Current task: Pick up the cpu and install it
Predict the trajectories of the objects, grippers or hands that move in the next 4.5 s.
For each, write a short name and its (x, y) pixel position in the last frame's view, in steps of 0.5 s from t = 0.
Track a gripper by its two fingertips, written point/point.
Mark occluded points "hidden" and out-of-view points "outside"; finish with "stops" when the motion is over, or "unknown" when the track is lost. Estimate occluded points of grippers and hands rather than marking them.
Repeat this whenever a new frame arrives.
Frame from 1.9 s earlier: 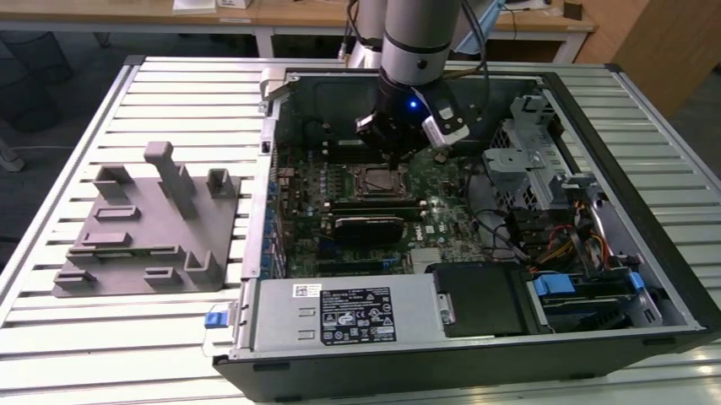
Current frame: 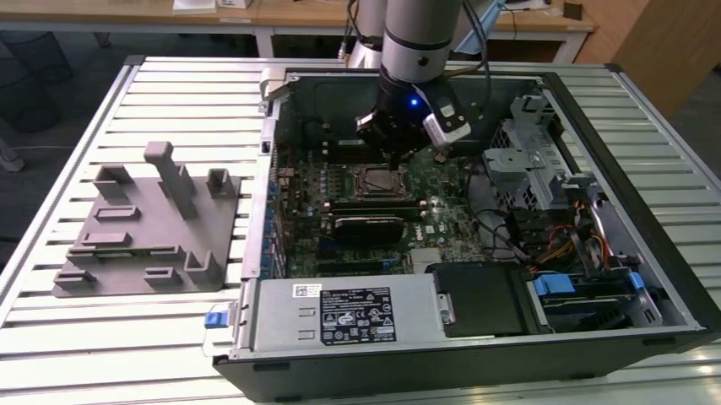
gripper: (392, 171)/(391, 171) (392, 173)/(391, 173) (392, 179)/(392, 179) (392, 183)/(391, 183) (391, 186)/(391, 186) (388, 189)/(388, 189) (379, 191)/(379, 191) stops

